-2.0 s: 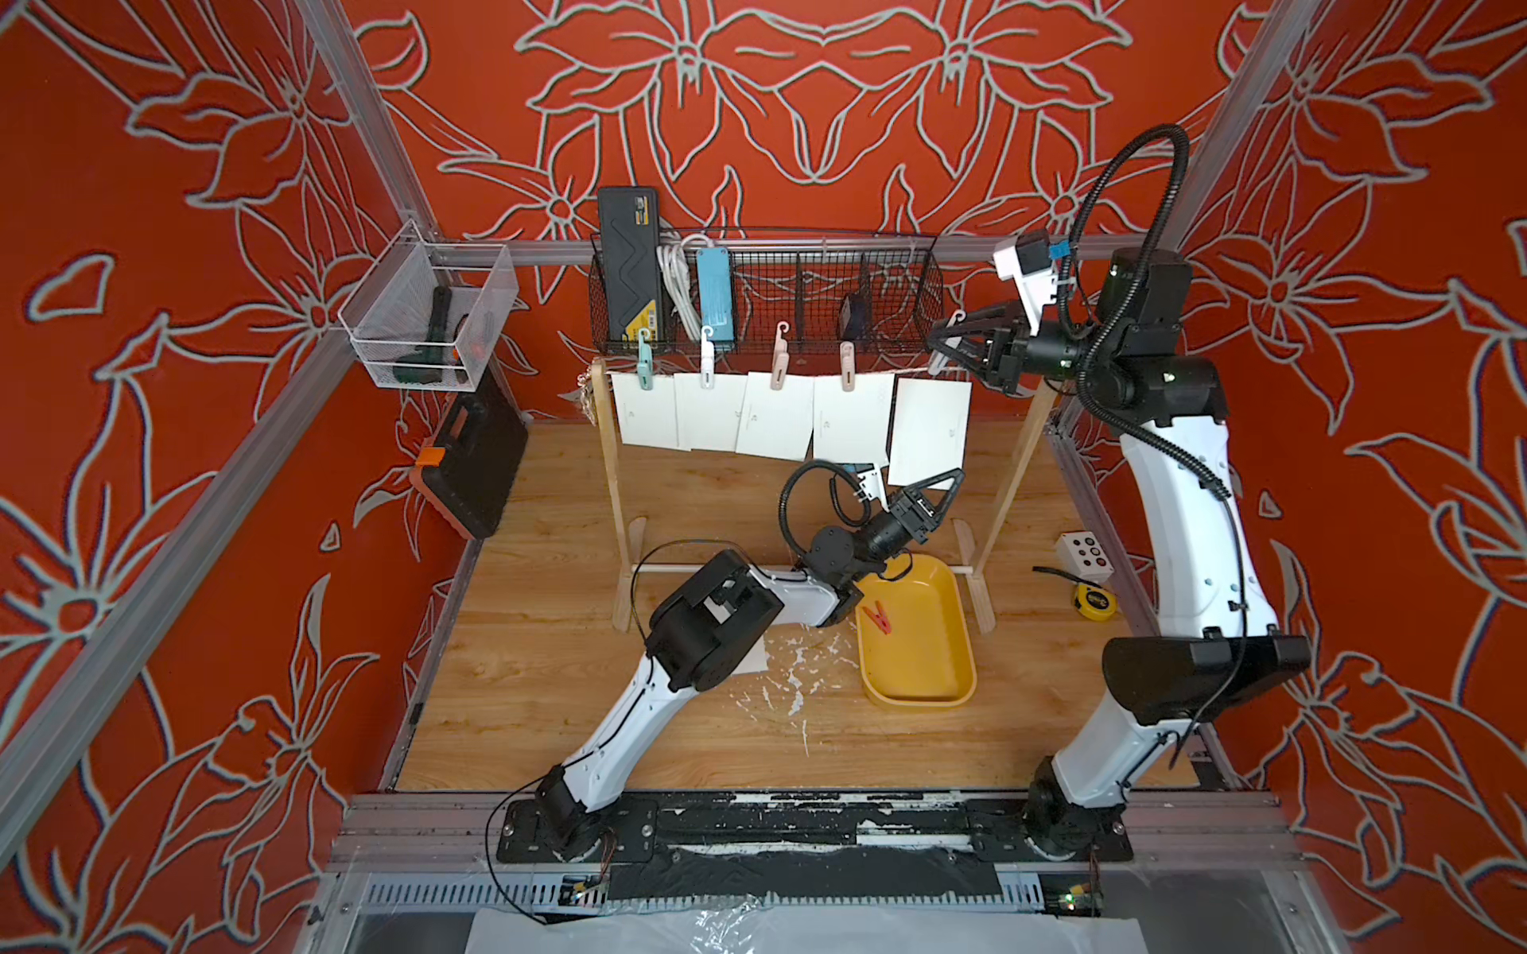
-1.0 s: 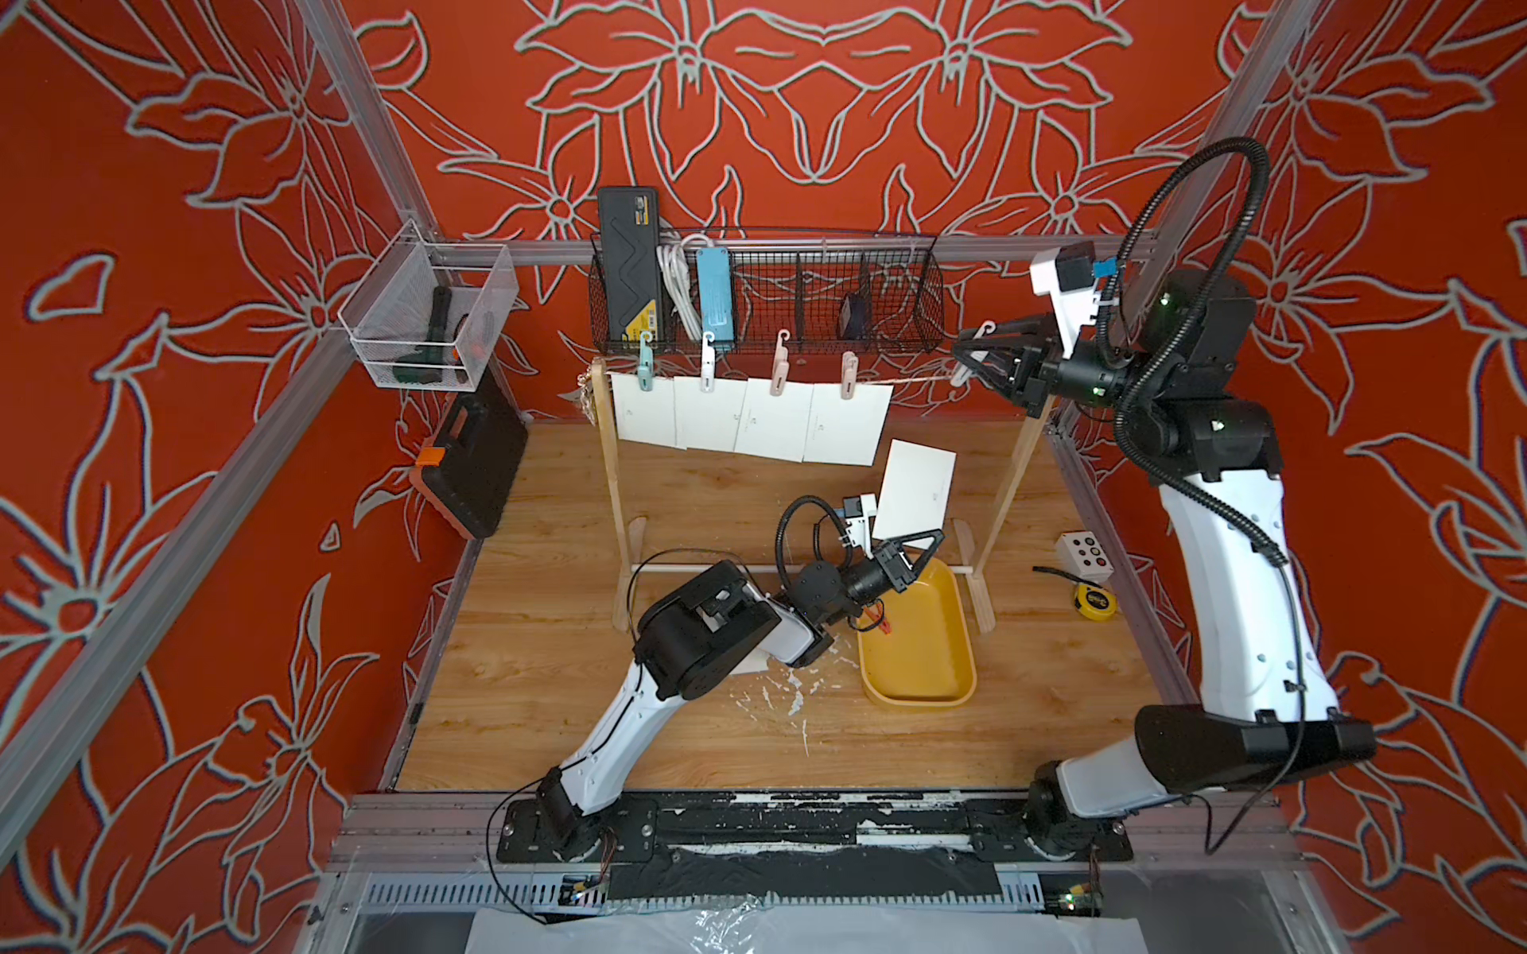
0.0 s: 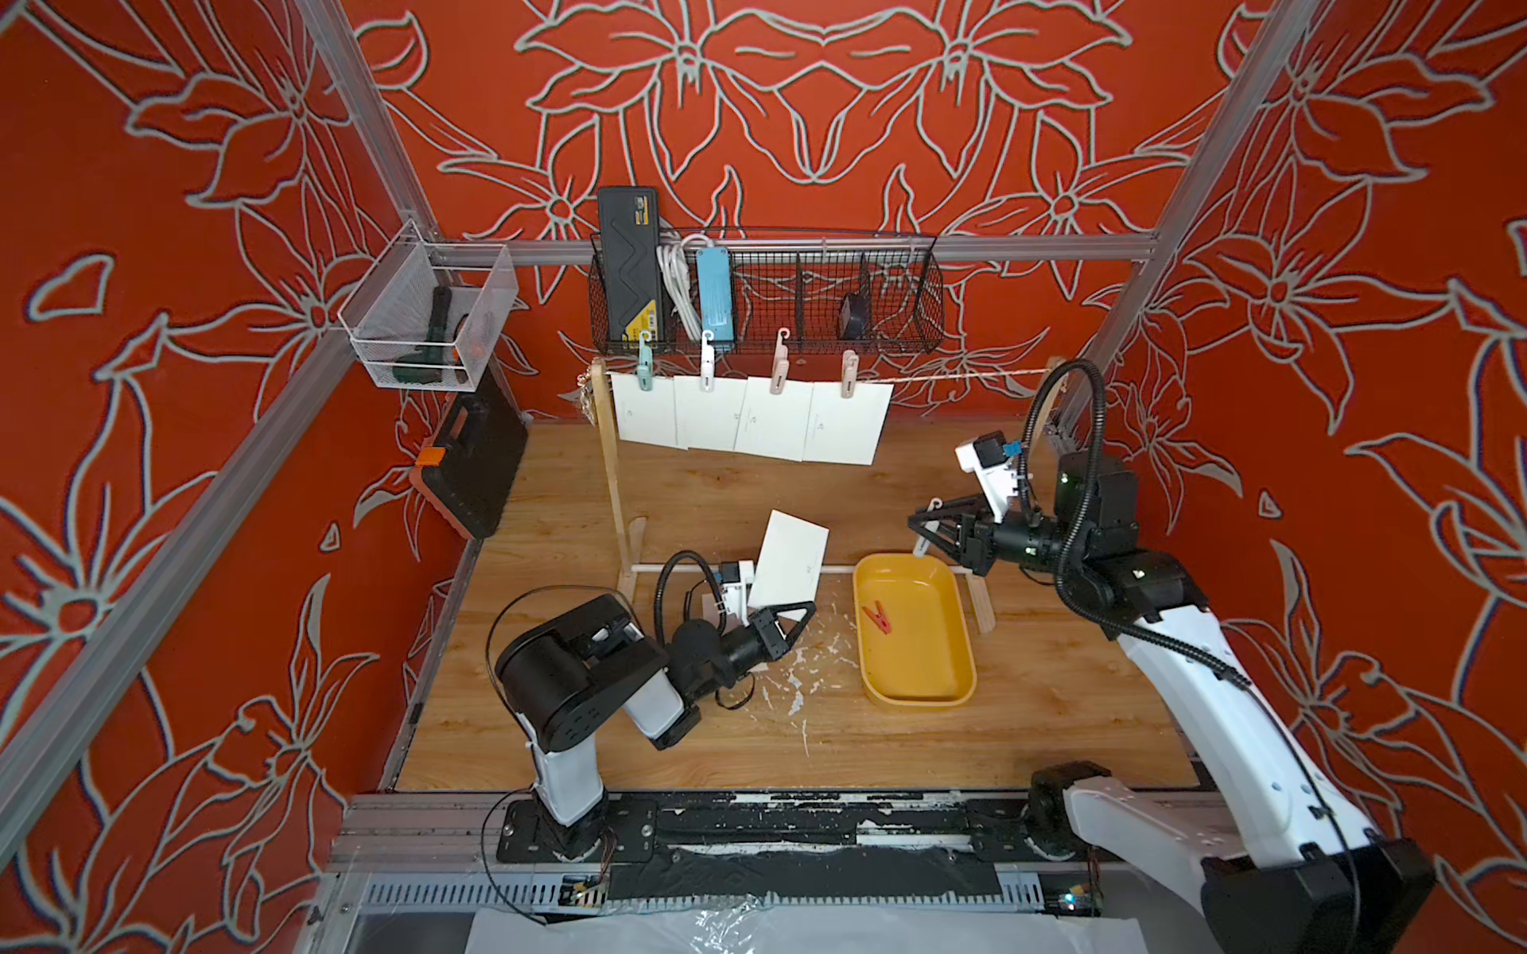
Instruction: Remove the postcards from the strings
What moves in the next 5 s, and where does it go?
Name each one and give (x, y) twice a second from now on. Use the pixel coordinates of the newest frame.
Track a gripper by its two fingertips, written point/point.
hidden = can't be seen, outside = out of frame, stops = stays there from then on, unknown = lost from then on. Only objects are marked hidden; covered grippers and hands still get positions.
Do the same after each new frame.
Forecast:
white postcard: (790, 563) (749, 605) (737, 624) (737, 622) (711, 606) stops
grey clothespin: (926, 529) (916, 586) (911, 610) (907, 618) (883, 639) stops
robot's left gripper: (813, 606)/(814, 606) (770, 651)/(771, 651) (756, 661)/(761, 657) (754, 640)/(767, 628) (712, 647)/(734, 629) (731, 642)/(759, 633) (796, 581)/(822, 591) (863, 510)/(892, 519) (851, 460)/(877, 465) (850, 457)/(877, 465) (846, 443)/(869, 452)
robot's right gripper: (911, 520)/(917, 513) (898, 587)/(906, 584) (895, 600)/(906, 598) (892, 607)/(907, 605) (888, 605)/(917, 600) (900, 564)/(935, 550) (906, 478)/(945, 447) (896, 411)/(933, 375) (916, 355)/(950, 322) (914, 358)/(947, 325) (912, 364)/(943, 333)

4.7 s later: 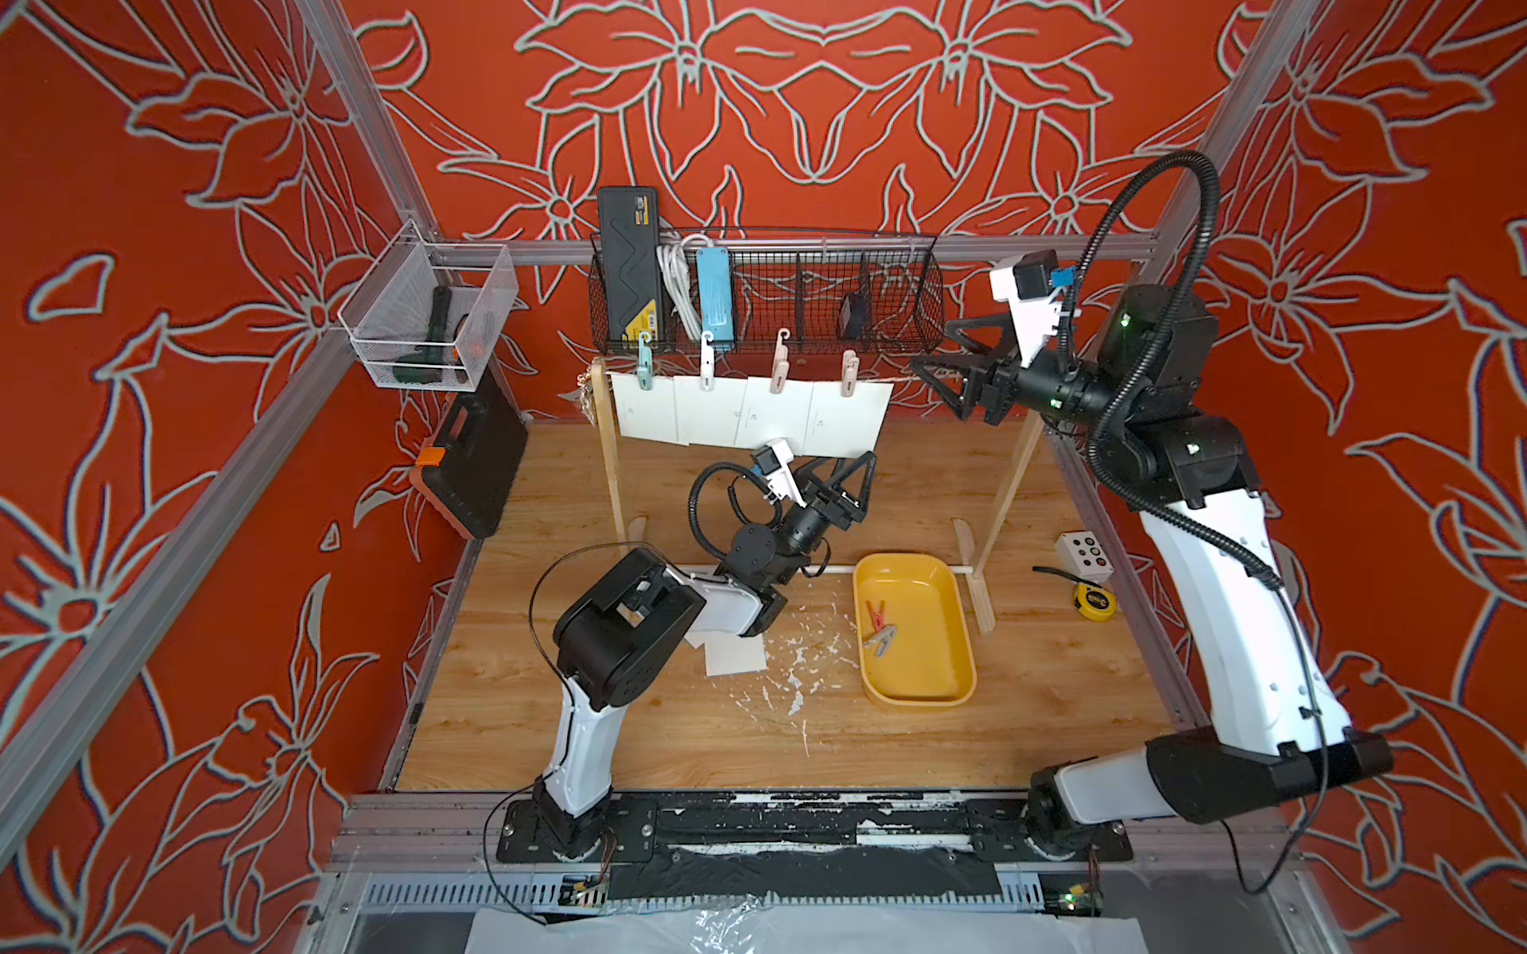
robot's right gripper: (913, 360)/(945, 328) (912, 364)/(943, 334) (906, 360)/(936, 329) (873, 362)/(892, 328) (849, 354)/(859, 324) (837, 360)/(841, 339) (837, 359)/(839, 344) (834, 358)/(836, 344) (832, 353)/(833, 345) stops

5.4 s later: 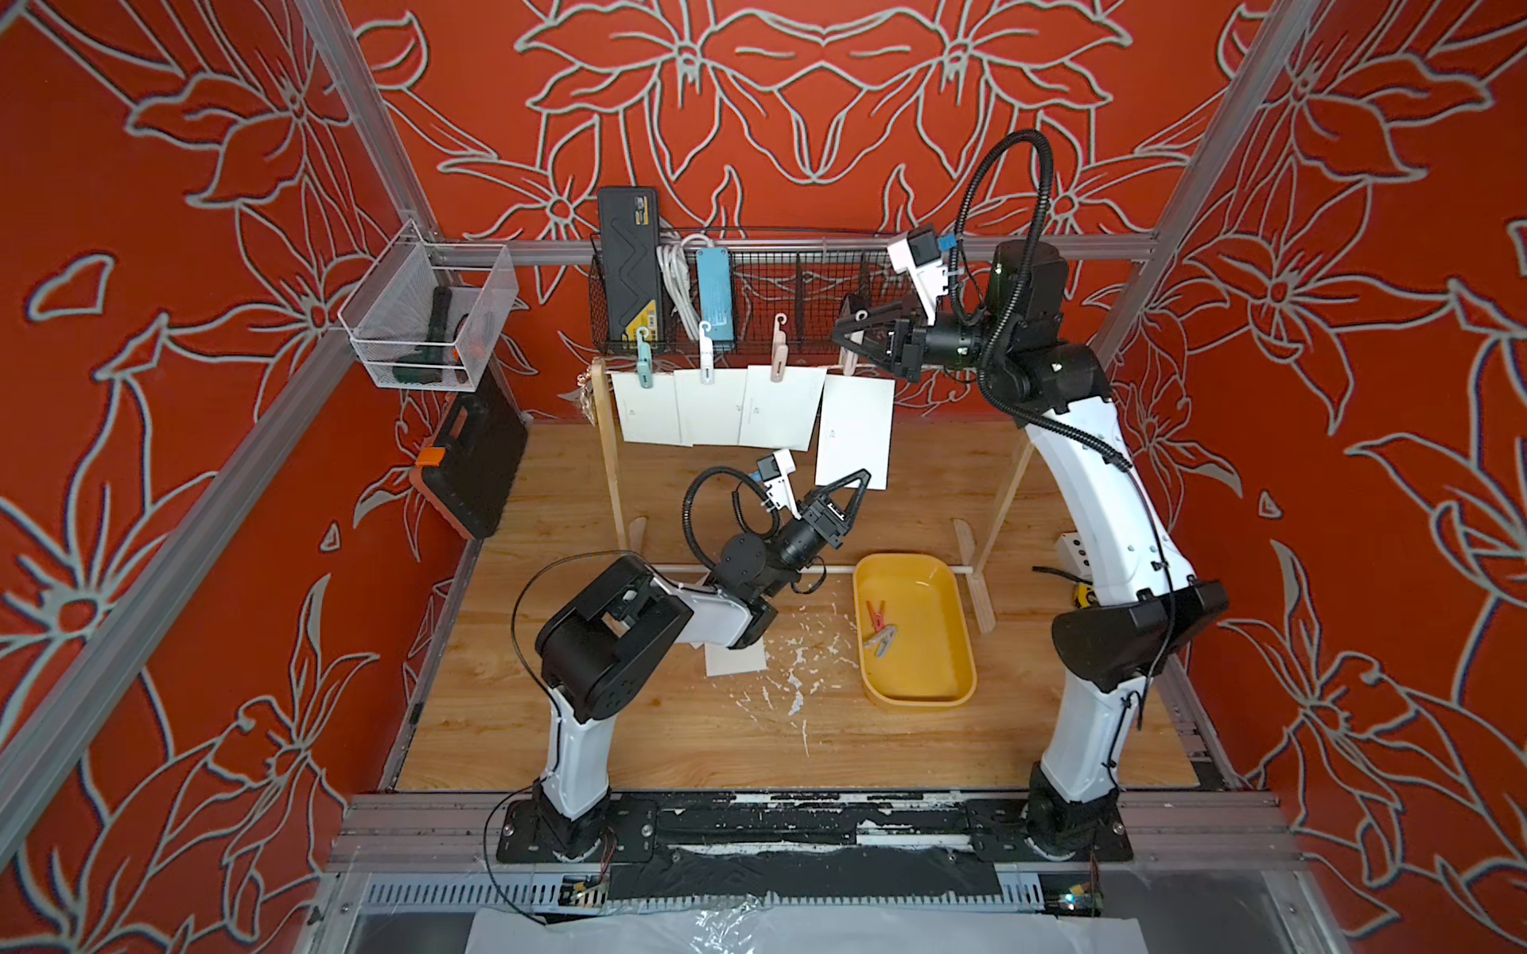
white postcard: (854, 432) (858, 458) (834, 506) (784, 562) (744, 588) (730, 614) stops
pink clothespin: (852, 351) (865, 341) (901, 380) (922, 466) (911, 565) (908, 610) (911, 638) (914, 663) stops
robot's left gripper: (868, 474)/(868, 474) (871, 497)/(872, 497) (848, 537)/(848, 537) (793, 602)/(794, 602) (753, 617)/(754, 617) (737, 640)/(738, 639) (718, 653)/(741, 640) (711, 656)/(740, 638) (709, 654)/(738, 633) (731, 610)/(752, 602) (779, 526)/(802, 527)
robot's right gripper: (834, 333)/(837, 327) (848, 319)/(852, 311) (883, 352)/(888, 342) (905, 446)/(912, 437) (889, 551)/(897, 546) (889, 596)/(898, 594) (886, 605)/(907, 600) (887, 585)/(918, 576) (891, 556)/(926, 542) (892, 493)/(929, 464) (866, 435)/(899, 400)

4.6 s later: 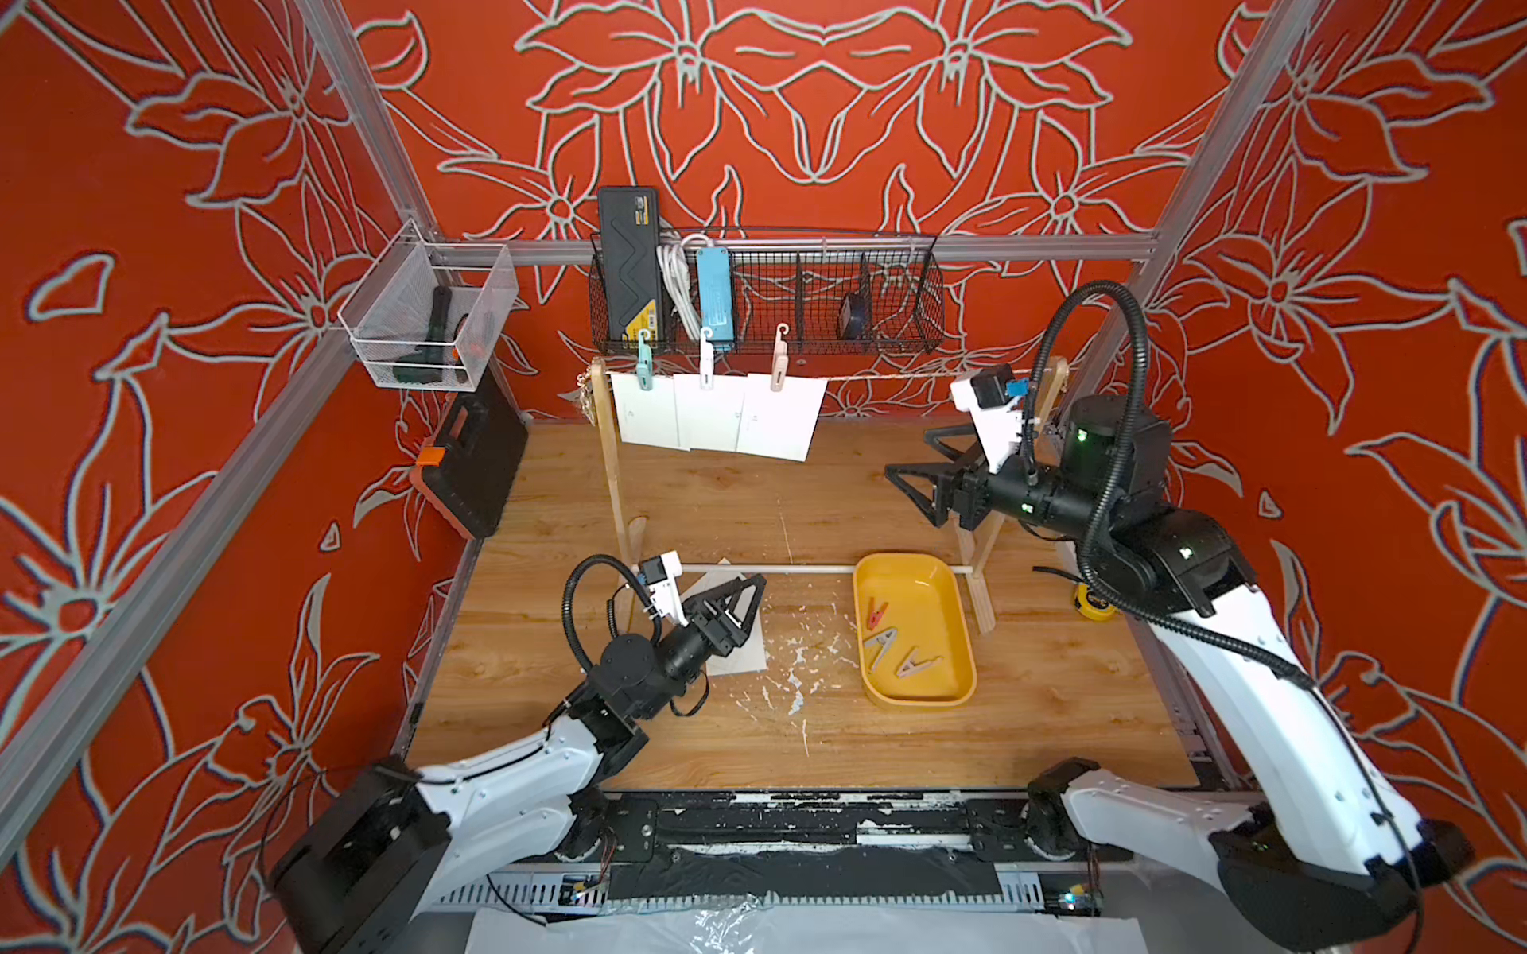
robot's left gripper: (742, 581)/(762, 579) (793, 510)/(815, 510) (794, 460)/(814, 461) (789, 446)/(804, 451) (791, 455)/(799, 458) stops
robot's right gripper: (886, 469)/(922, 438) (865, 428)/(898, 392) (858, 429)/(888, 391) (854, 429)/(884, 392) (852, 429)/(882, 392) (852, 427)/(882, 390) (852, 427)/(881, 389) (824, 376)/(850, 335) (790, 354)/(806, 322) (774, 352)/(783, 329) (766, 352)/(772, 333)

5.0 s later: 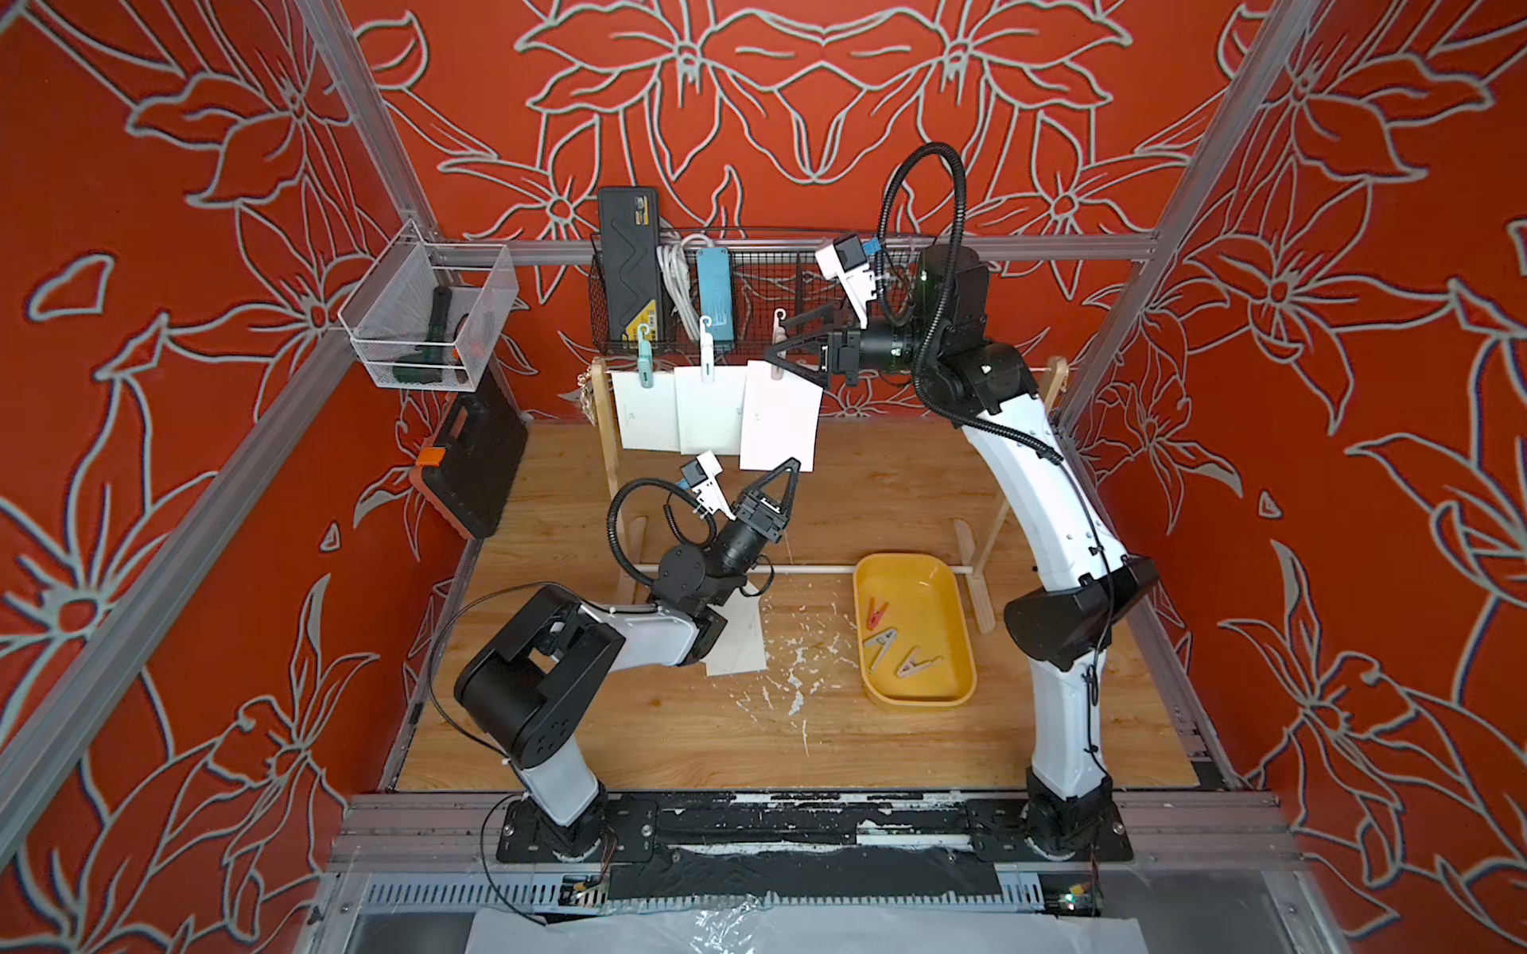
white postcard: (780, 415) (780, 417) (784, 419) (787, 425) (792, 441) (797, 477) (781, 522) (754, 555) (730, 577) (729, 599) (728, 611)
pink clothespin with hook: (778, 346) (778, 350) (778, 351) (779, 343) (783, 334) (795, 323) (820, 336) (858, 418) (900, 534) (907, 595) (902, 653)
robot's left gripper: (797, 462)/(798, 462) (797, 463)/(798, 463) (798, 463)/(799, 463) (801, 467)/(802, 467) (802, 487)/(803, 487) (808, 527)/(808, 527) (790, 564)/(790, 564) (752, 586)/(753, 585) (738, 617)/(739, 616) (728, 637)/(733, 635) (712, 644)/(739, 626)
robot's right gripper: (766, 352)/(772, 333) (765, 346)/(769, 335) (765, 343)/(767, 336) (767, 333)/(770, 326) (769, 325)/(773, 318) (787, 306)/(792, 297) (794, 330)/(800, 322) (855, 390)/(863, 379) (885, 525)/(895, 518) (894, 600)/(907, 596) (883, 611)/(916, 604)

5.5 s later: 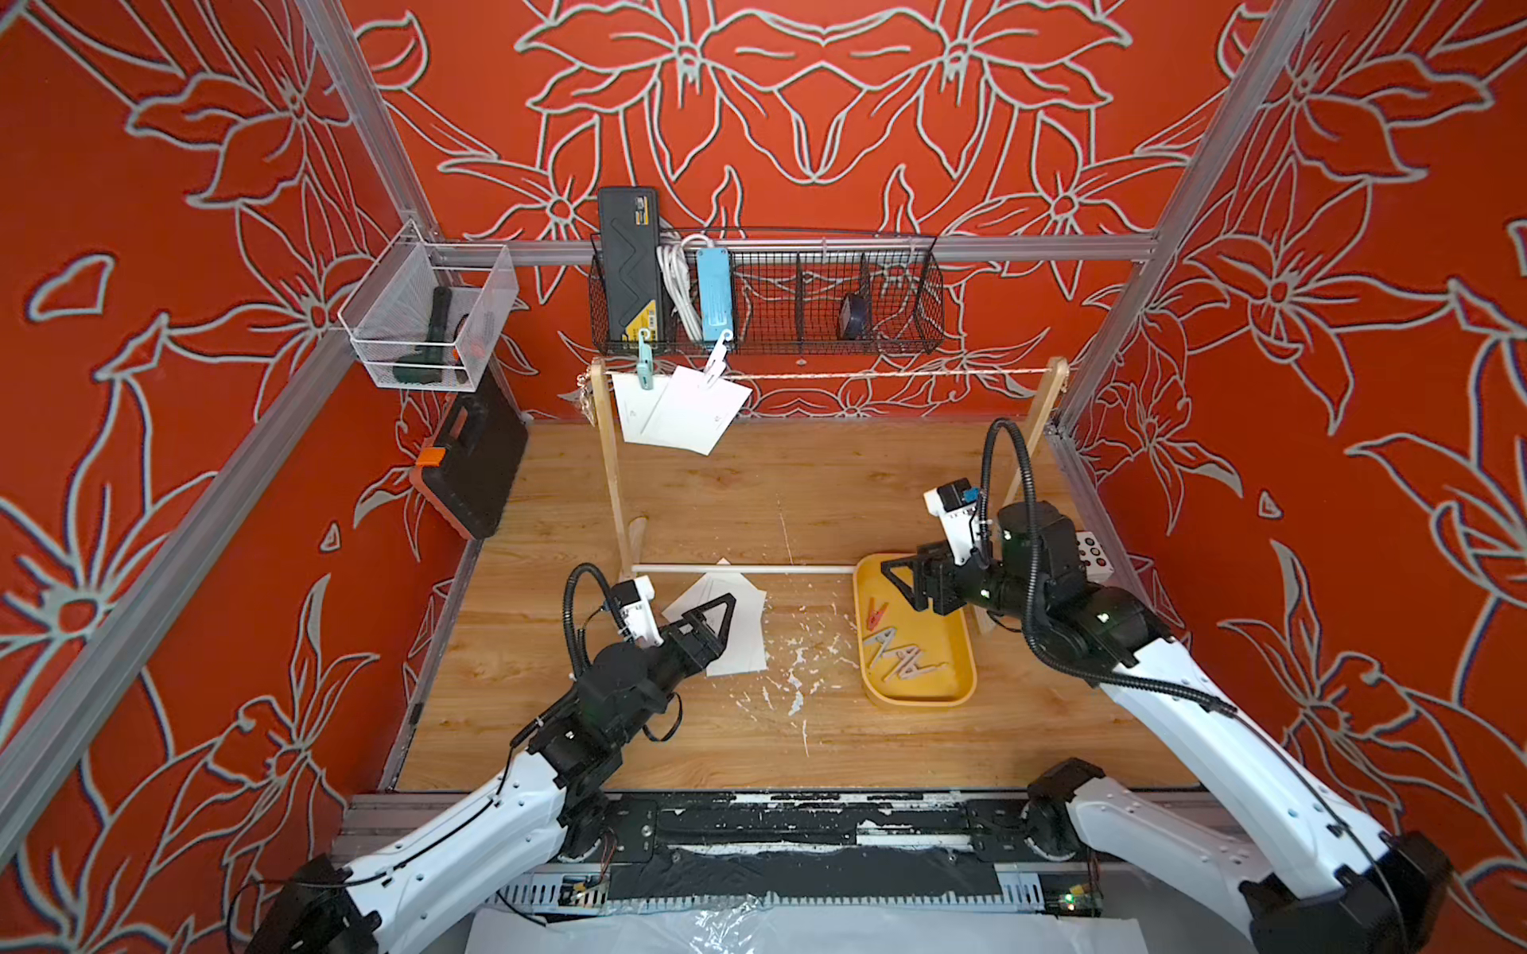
robot's left gripper: (702, 613)/(731, 597) (692, 544)/(708, 535) (676, 498)/(681, 497) (683, 472)/(685, 472) (684, 463)/(685, 462) (683, 447)/(684, 444) (682, 441)/(682, 437) (686, 440)/(686, 437) (686, 449)/(686, 449) stops
robot's right gripper: (882, 567)/(917, 552) (870, 541)/(901, 520) (861, 540)/(890, 517) (860, 538)/(887, 515) (857, 541)/(883, 516) (853, 544)/(877, 519) (853, 542)/(876, 515) (851, 544)/(874, 517) (849, 547)/(872, 518) (841, 503)/(865, 470) (785, 395)/(812, 362)

